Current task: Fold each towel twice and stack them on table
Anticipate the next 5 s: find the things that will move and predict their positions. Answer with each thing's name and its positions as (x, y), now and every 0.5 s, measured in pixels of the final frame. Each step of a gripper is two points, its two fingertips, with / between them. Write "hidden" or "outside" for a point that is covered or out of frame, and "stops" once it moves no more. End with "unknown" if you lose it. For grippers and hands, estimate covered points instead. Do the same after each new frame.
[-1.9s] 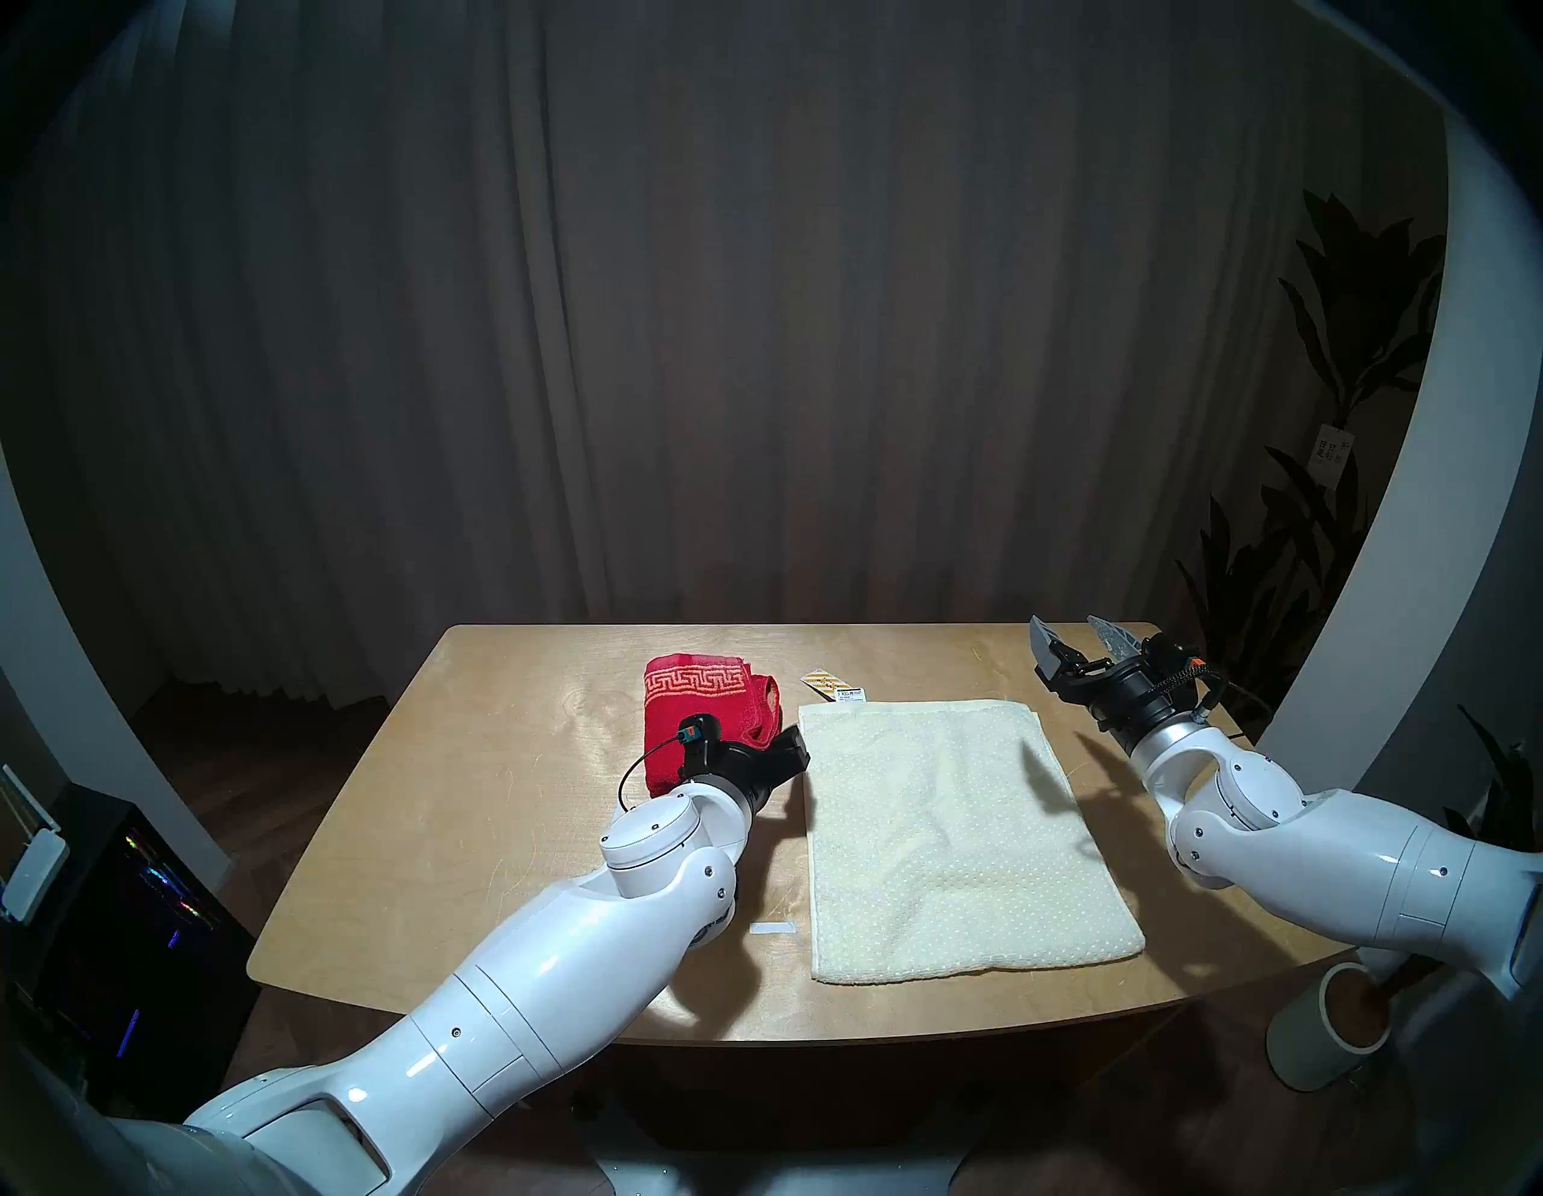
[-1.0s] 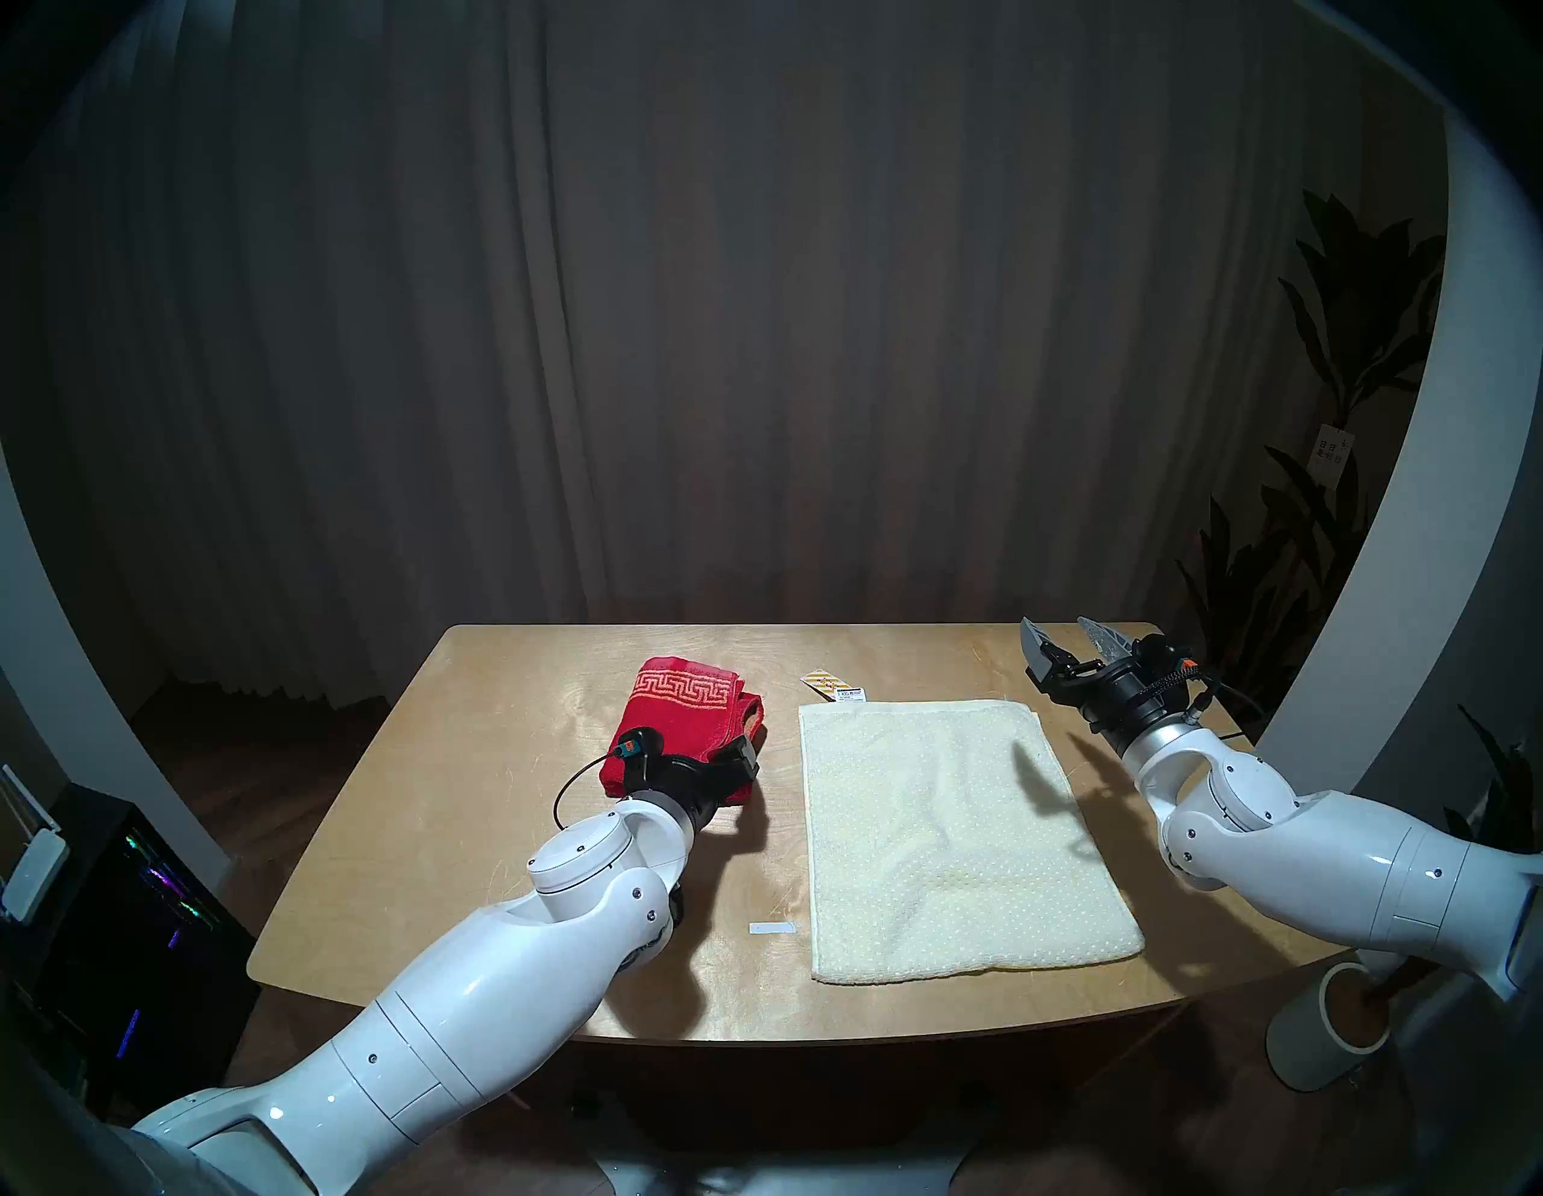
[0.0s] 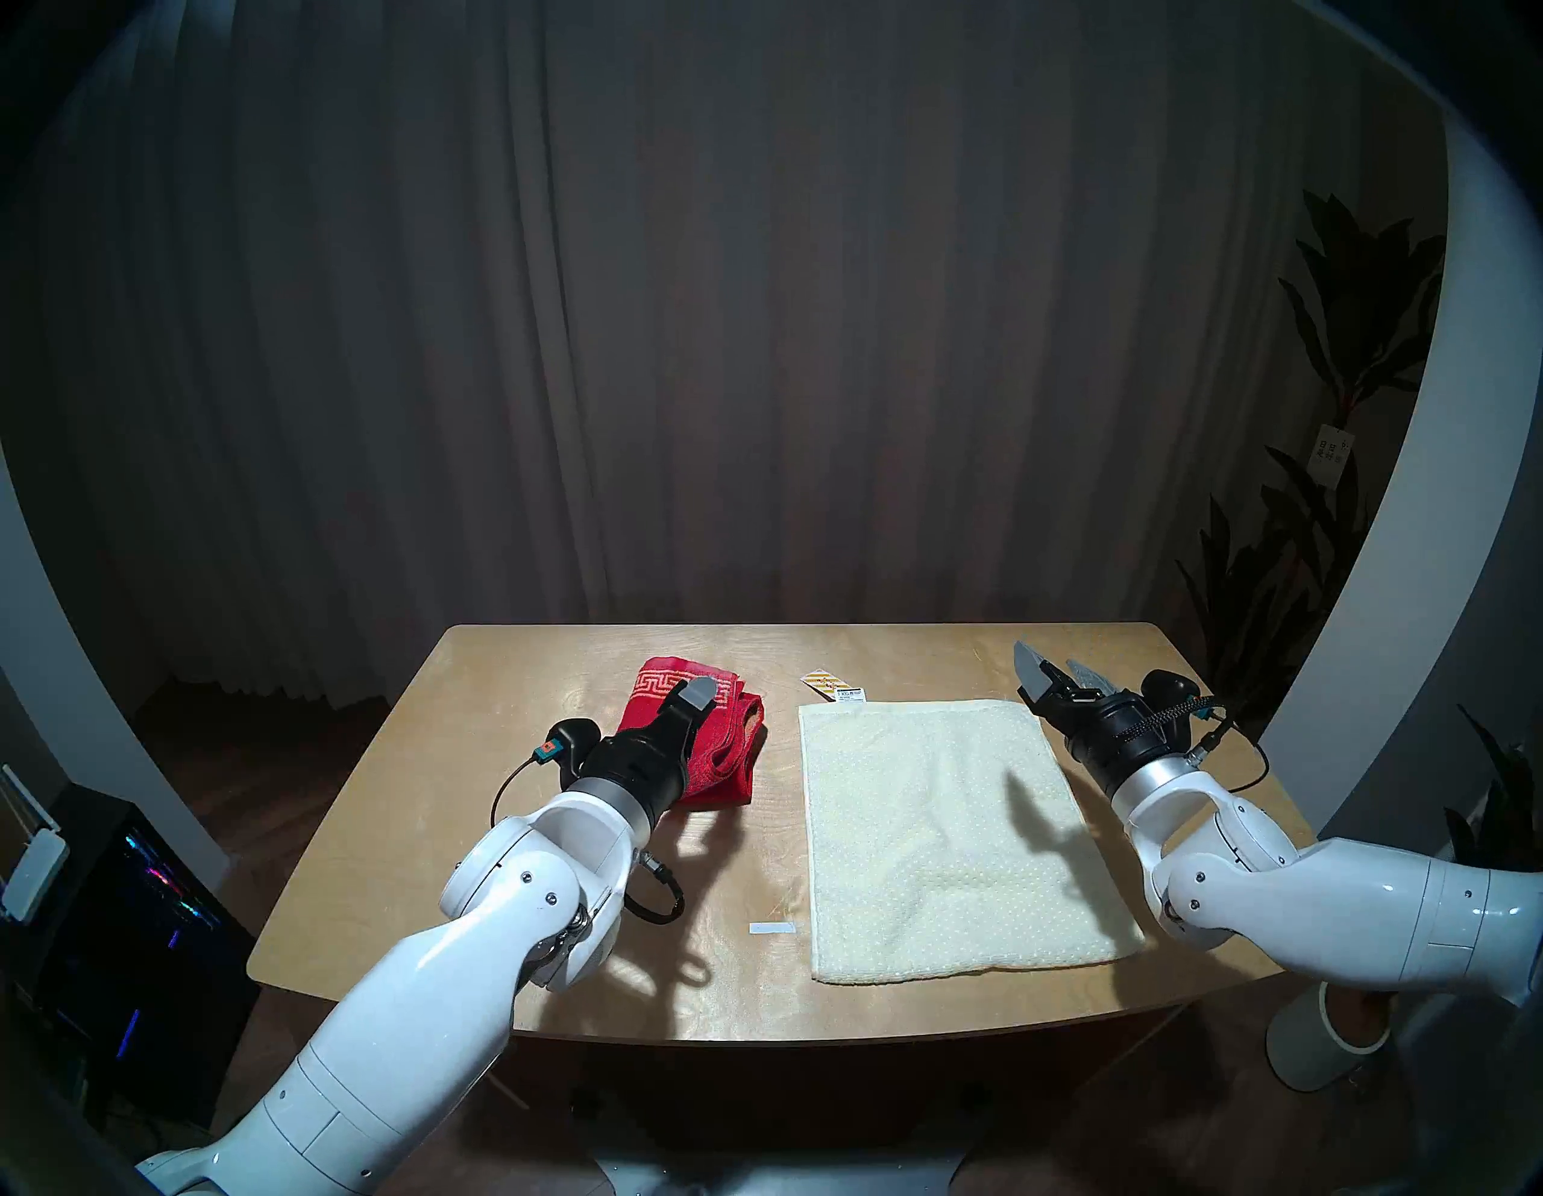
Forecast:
robot's left gripper: (681, 735)/(713, 686) (704, 780)/(726, 721) (735, 835)/(753, 770) (758, 870)/(769, 799) (778, 910)/(789, 835) (777, 905)/(788, 829) (797, 953)/(815, 877) (821, 974)/(845, 898) (810, 972)/(836, 898) (811, 977)/(840, 905) (822, 976)/(853, 906)
robot's right gripper: (1064, 660)/(1018, 642) (1058, 759)/(1017, 728) (1096, 809)/(1061, 766) (1111, 856)/(1079, 807) (1101, 891)/(1073, 841) (1097, 885)/(1077, 833) (1097, 916)/(1081, 862) (1107, 940)/(1097, 888) (1112, 943)/(1113, 892) (1119, 939)/(1136, 887) (1124, 943)/(1144, 891)

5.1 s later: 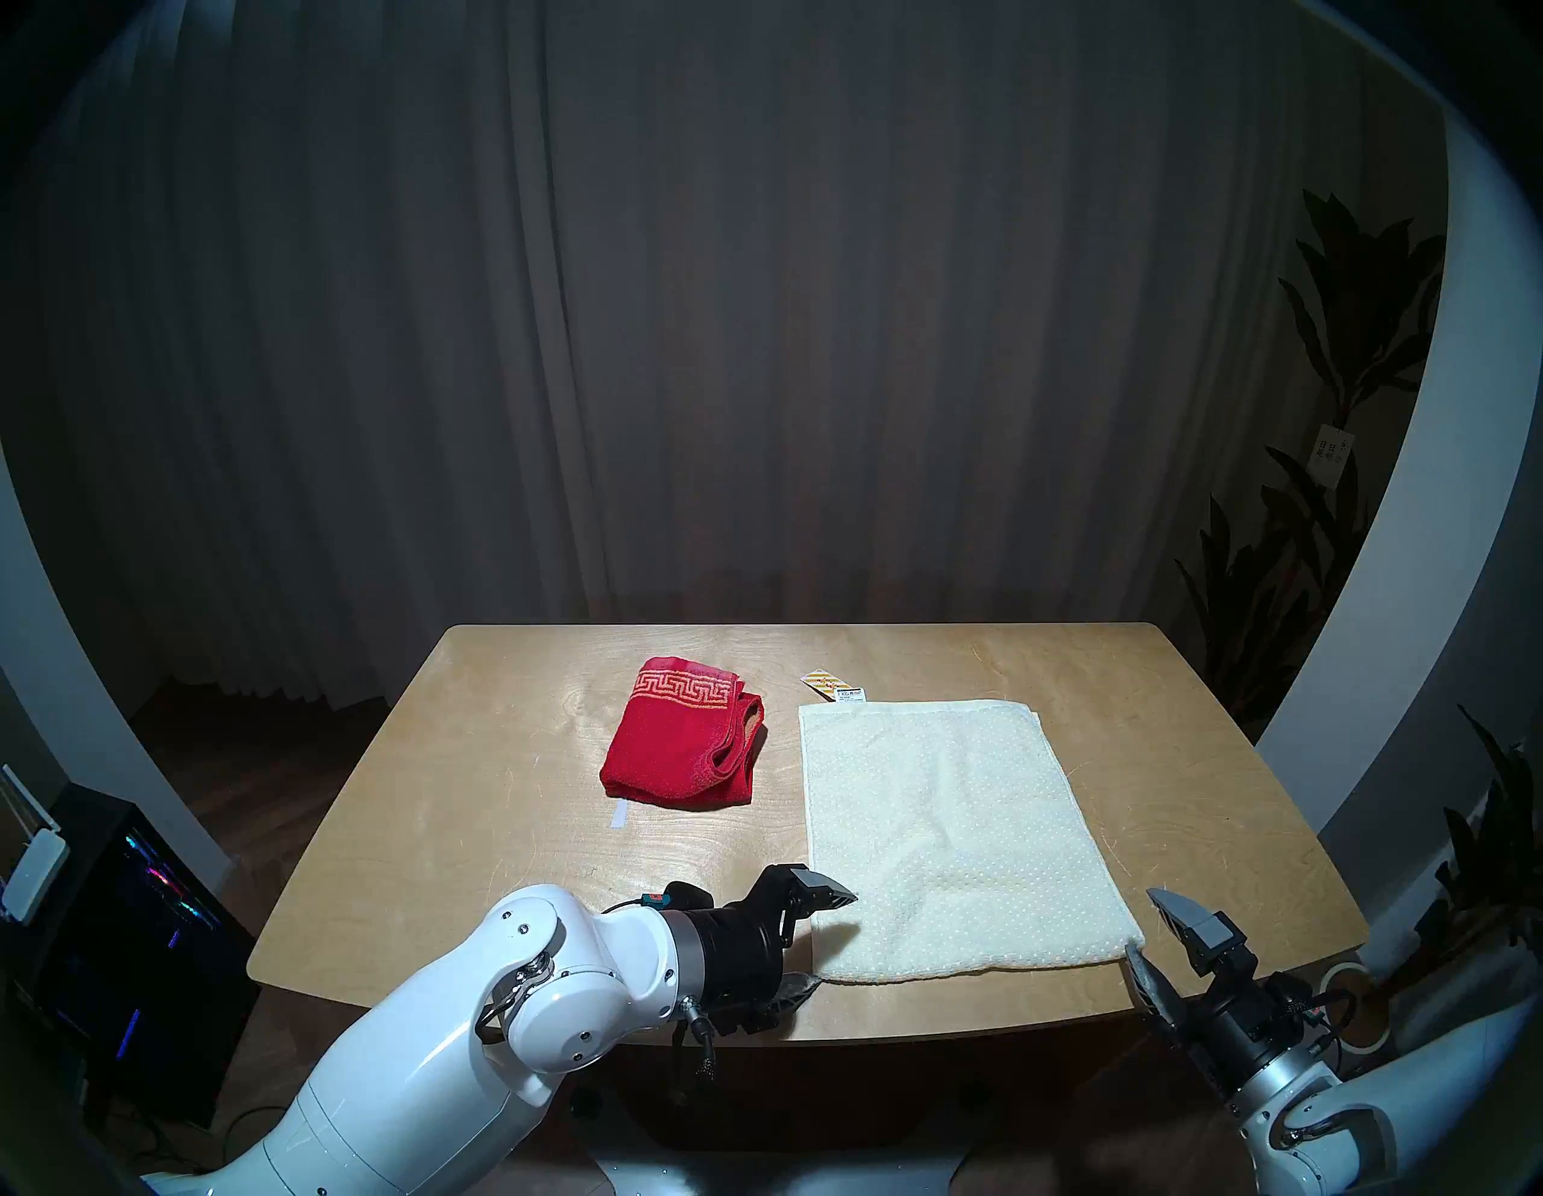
pale yellow towel: (950, 842) (950, 842) (950, 842) (950, 842) (950, 842) (949, 836) (945, 824) (942, 811) (941, 800) (944, 793) (946, 786)
robot's left gripper: (823, 975)/(854, 905) (827, 972)/(860, 904) (826, 967)/(861, 900) (829, 956)/(864, 892) (837, 950)/(862, 911) (840, 947)/(851, 932) (831, 933)/(833, 931) (823, 906)/(824, 903) (815, 864)/(816, 862) (815, 822)/(816, 820) (831, 798)/(832, 796)
robot's right gripper: (1125, 945)/(1144, 892) (1126, 965)/(1138, 911) (1126, 968)/(1132, 910) (1124, 958)/(1124, 896) (1119, 949)/(1114, 885) (1115, 944)/(1109, 902) (1113, 918)/(1113, 916) (1117, 900)/(1117, 898) (1119, 844)/(1119, 841) (1113, 805)/(1113, 803) (1118, 778)/(1118, 775)

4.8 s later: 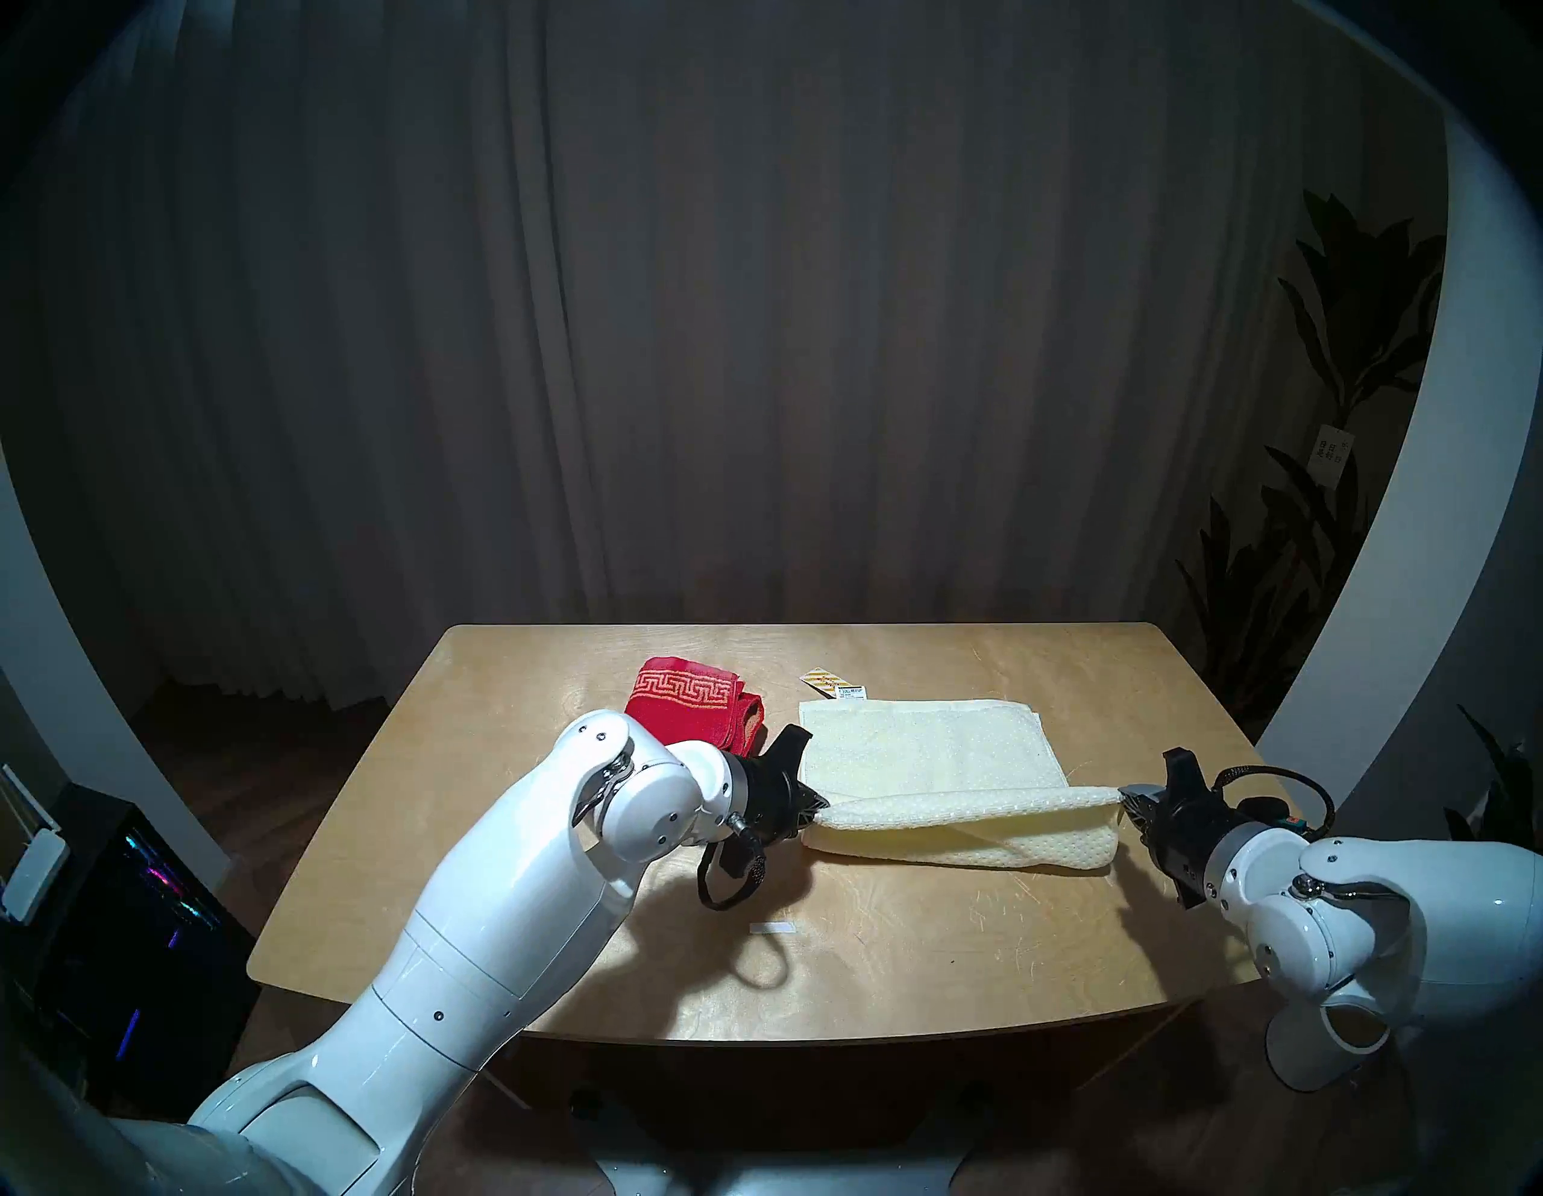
pale yellow towel: (945, 789) (947, 782) (948, 775) (944, 766) (935, 759) stops
robot's left gripper: (825, 811)/(826, 809) (830, 774)/(831, 772) (831, 766)/(832, 764) (825, 745)/(826, 743) (811, 734)/(812, 732) (810, 721)/(812, 719) (798, 728)/(824, 685) (828, 683)/(862, 631) (856, 631)/(895, 577) (768, 640)/(806, 589) (680, 660)/(715, 609)
robot's right gripper: (1116, 791)/(1116, 789) (1115, 767)/(1115, 765) (1105, 747)/(1105, 745) (1089, 712)/(1088, 710) (1059, 717)/(1059, 715) (1042, 698)/(1041, 696) (1021, 693)/(1020, 691) (1014, 691)/(992, 647) (1021, 629)/(997, 578) (1018, 666)/(992, 616) (1010, 701)/(983, 650)

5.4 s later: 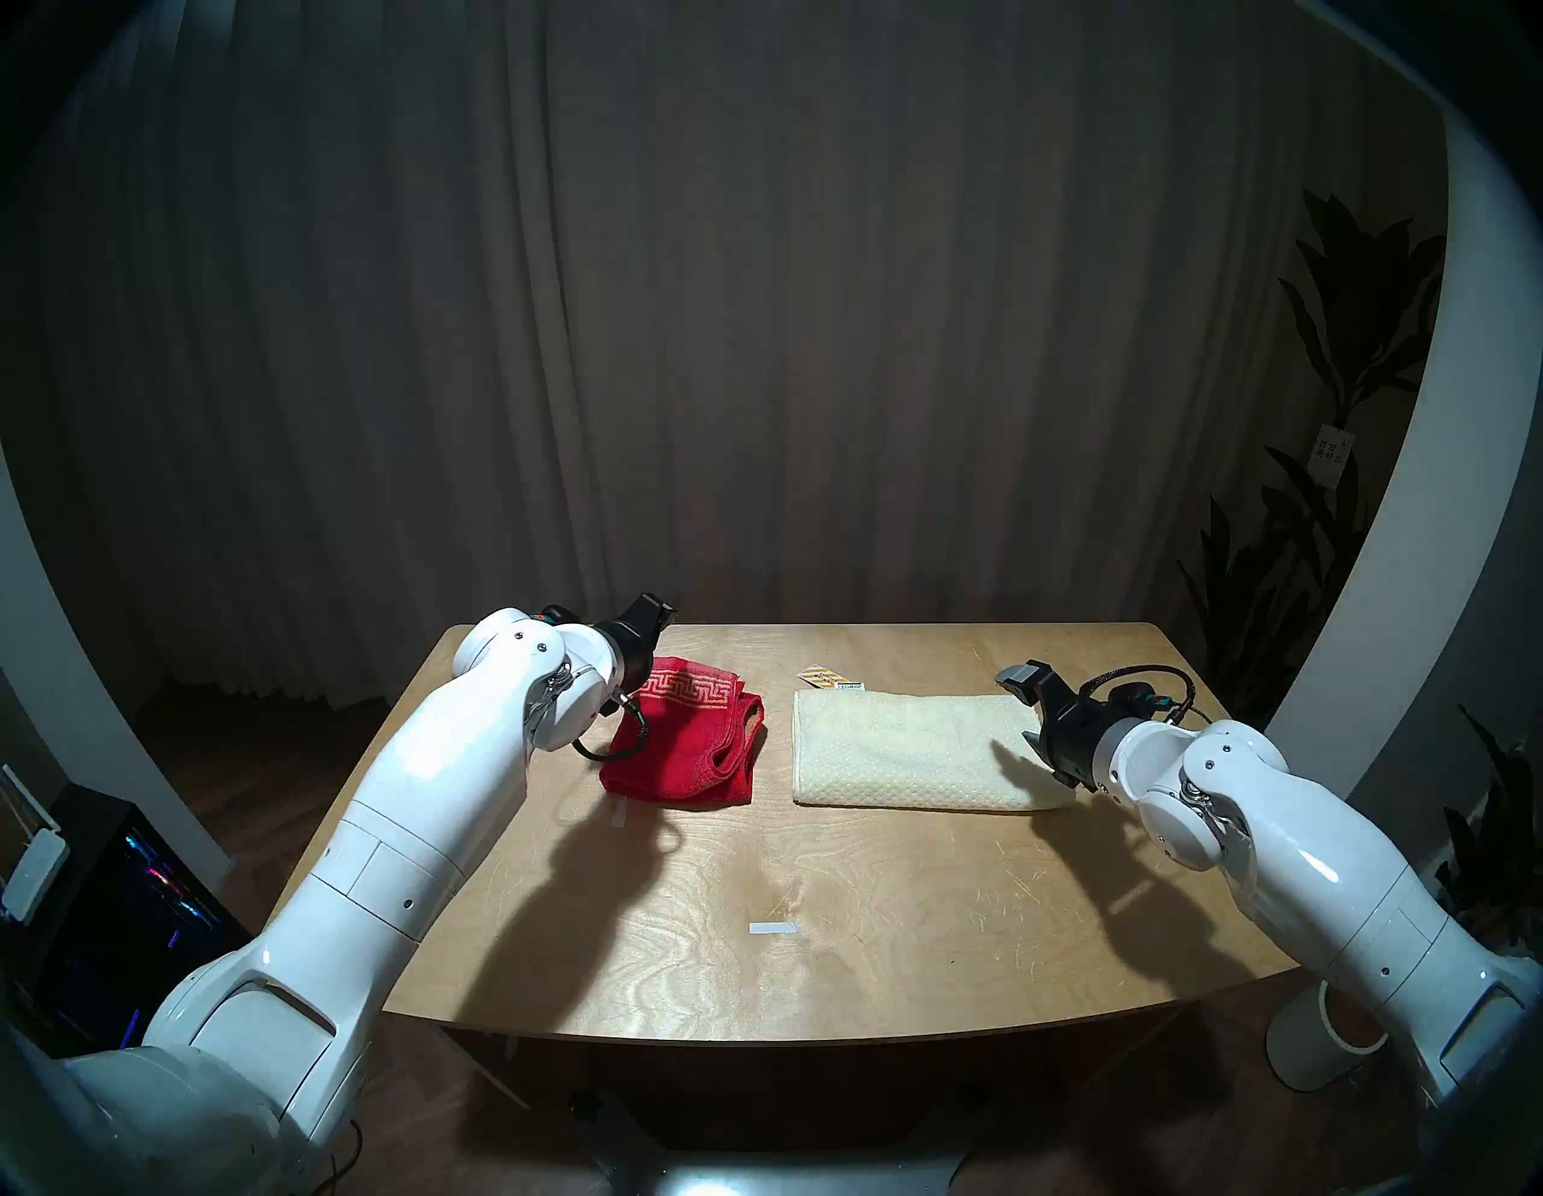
robot's left gripper: (639, 673)/(672, 621) (611, 686)/(643, 633) (604, 697)/(636, 645) (600, 712)/(631, 658) (587, 711)/(617, 656) (572, 705)/(600, 649) (550, 698)/(575, 639) (514, 695)/(532, 634) (505, 703)/(522, 643) stops
robot's right gripper: (1020, 729)/(993, 677) (1030, 753)/(1004, 699) (1036, 760)/(1011, 705) (1056, 807)/(1035, 749) (1094, 824)/(1080, 761) (1114, 837)/(1114, 770) (1128, 809)/(1146, 739) (1134, 842)/(1159, 776) (1094, 816)/(1116, 752) (1067, 822)/(1085, 760) (1053, 809)/(1067, 750)

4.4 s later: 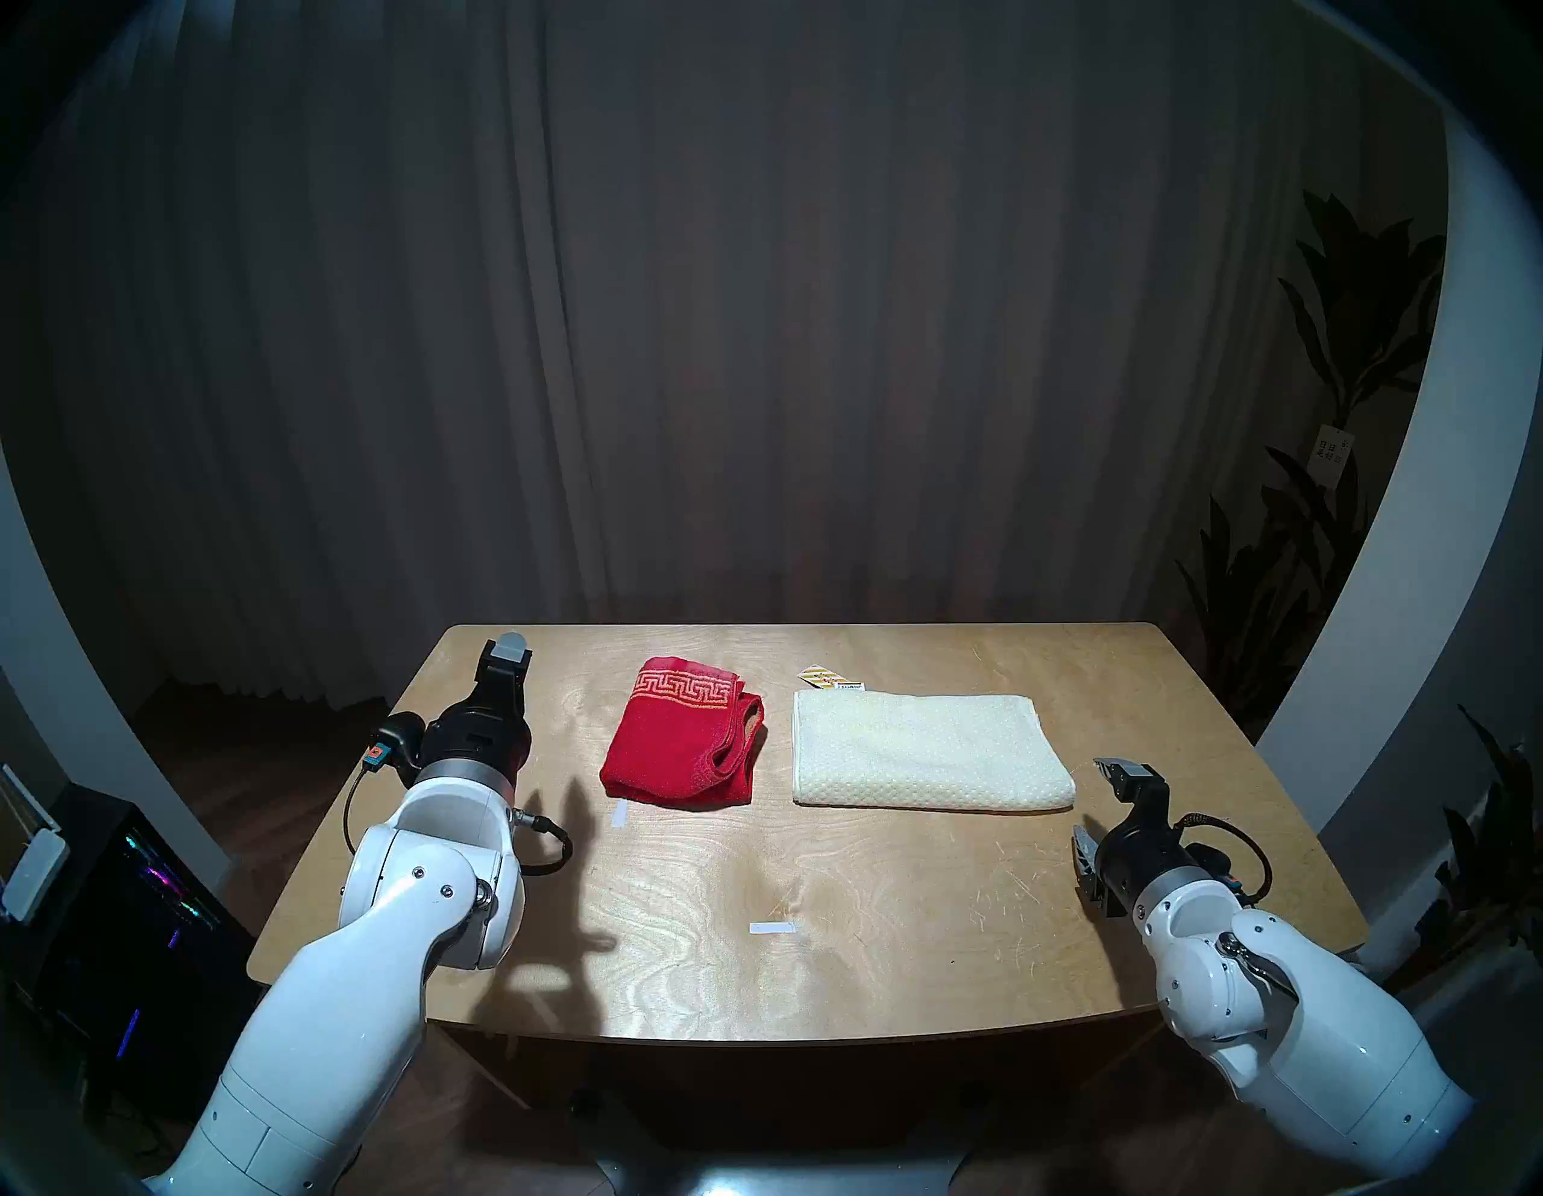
pale yellow towel: (928, 752) (928, 752) (928, 752) (928, 752) (927, 752) (924, 750) (920, 750) (915, 748) (896, 742) (877, 734) (857, 738)
robot's left gripper: (500, 700)/(518, 639) (498, 701)/(516, 640) (496, 704)/(513, 642) (497, 707)/(513, 645) (494, 705)/(511, 643) (491, 705)/(508, 644) (486, 705)/(503, 643) (477, 705)/(492, 642) (458, 717)/(470, 653) (438, 727)/(446, 662) (421, 737)/(427, 672)
robot's right gripper: (1072, 822)/(1091, 759) (1055, 813)/(1069, 753) (1045, 814)/(1055, 751) (1052, 809)/(1059, 745) (1041, 795)/(1047, 734) (1028, 797)/(1031, 741) (1024, 768)/(1024, 764) (1014, 738)/(1013, 737) (969, 708)/(968, 707) (912, 698)/(910, 697) (875, 709)/(873, 709)

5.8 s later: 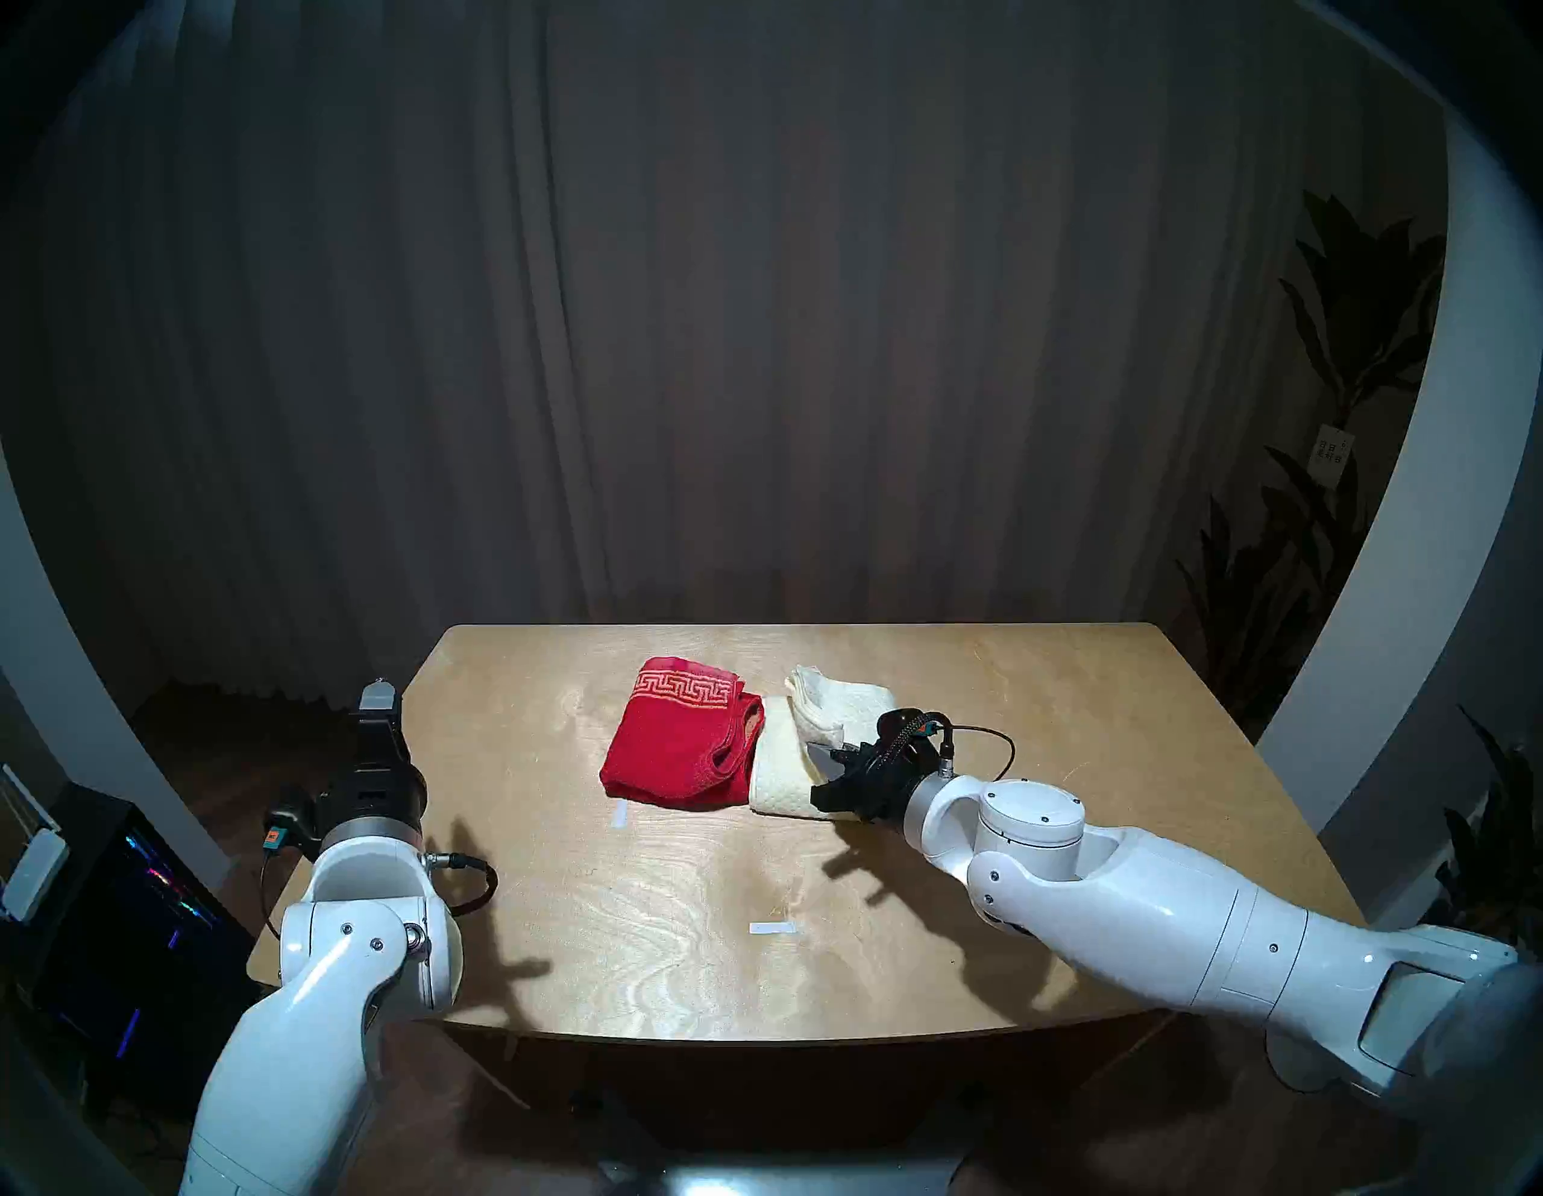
robot's left gripper: (384, 755)/(384, 688) (368, 767)/(364, 700) (368, 763)/(367, 697) (432, 763)/(444, 701) (507, 782)/(527, 723) (555, 791)/(581, 737) (599, 800)/(631, 751) (657, 839)/(692, 794) (696, 844)/(721, 794) (731, 837)/(751, 785) (725, 849)/(754, 797)
robot's right gripper: (809, 746)/(807, 747) (790, 766)/(778, 772) (787, 724)/(732, 743) (816, 698)/(763, 693) (870, 762)/(823, 740) (901, 802)/(861, 762) (936, 807)/(909, 751) (981, 787)/(976, 718) (1000, 812)/(1009, 737) (984, 824)/(988, 750) (959, 830)/(958, 759)

